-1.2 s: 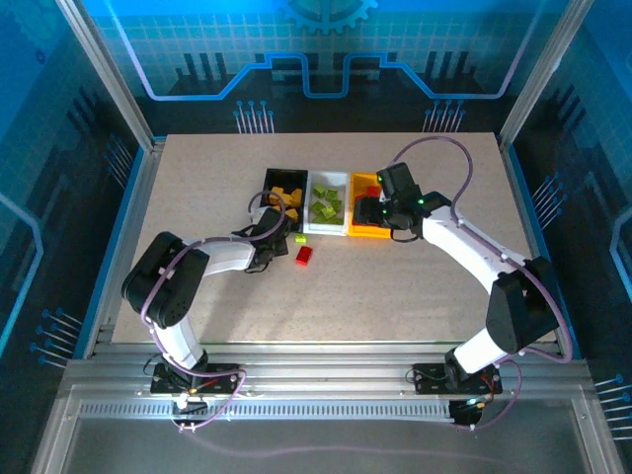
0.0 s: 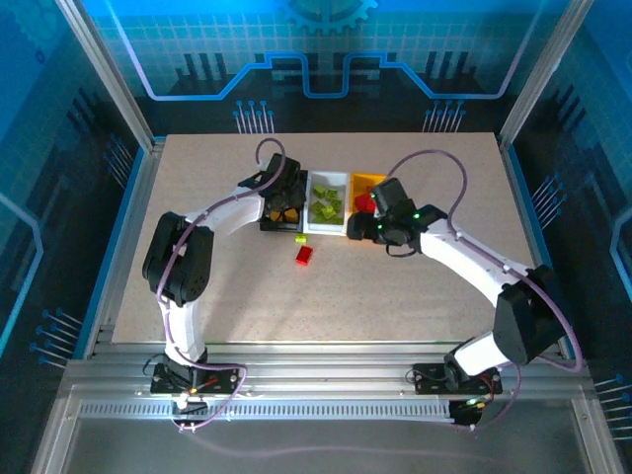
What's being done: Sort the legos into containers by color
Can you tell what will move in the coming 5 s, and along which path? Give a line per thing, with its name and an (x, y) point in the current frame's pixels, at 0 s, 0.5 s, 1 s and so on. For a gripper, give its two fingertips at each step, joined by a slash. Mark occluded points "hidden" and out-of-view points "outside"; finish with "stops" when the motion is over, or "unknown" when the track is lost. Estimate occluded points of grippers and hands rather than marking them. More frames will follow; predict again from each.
red lego brick: (304, 256) (304, 256) (310, 257) (322, 261) hidden (376, 217) (376, 214) (376, 214) hidden hidden hidden
robot's left gripper: (274, 200)/(295, 193) (260, 212)/(290, 198) (248, 243)/(277, 229) (241, 241)/(271, 225) (245, 240)/(275, 227) (242, 242)/(272, 229) (226, 236)/(256, 222) (225, 240)/(255, 225) (223, 242)/(254, 228) (225, 246)/(256, 231) (226, 249)/(258, 234)
robot's right gripper: (354, 229)/(379, 232) (302, 251)/(329, 252) (300, 254)/(322, 254) (328, 261)/(338, 261) (369, 210)/(380, 211) (358, 198)/(383, 200) (294, 247)/(322, 243) (291, 244)/(314, 240) (296, 239)/(306, 238) (327, 233)/(338, 232) (320, 187)/(339, 187)

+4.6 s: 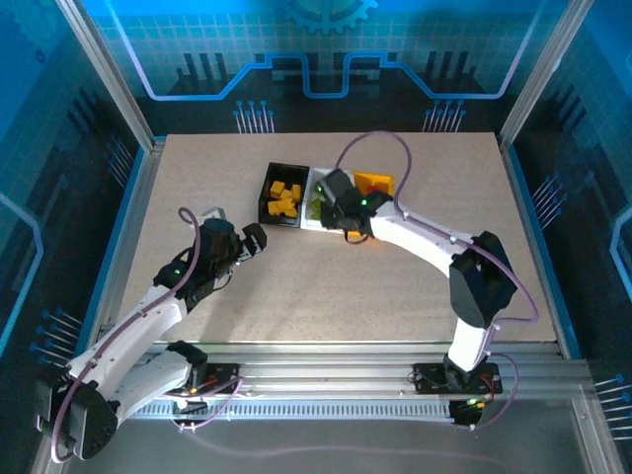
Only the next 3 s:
robot's left gripper: (225, 247)/(256, 232) (227, 249)/(258, 235) (226, 239)/(258, 227) (186, 217)/(220, 207) (196, 226)/(230, 222) stops
robot's right gripper: (328, 215)/(339, 215) (316, 183)/(341, 183) (345, 189)/(378, 191) (386, 204)/(421, 212) (412, 208)/(449, 213) (421, 225)/(455, 226) (412, 222)/(445, 220)

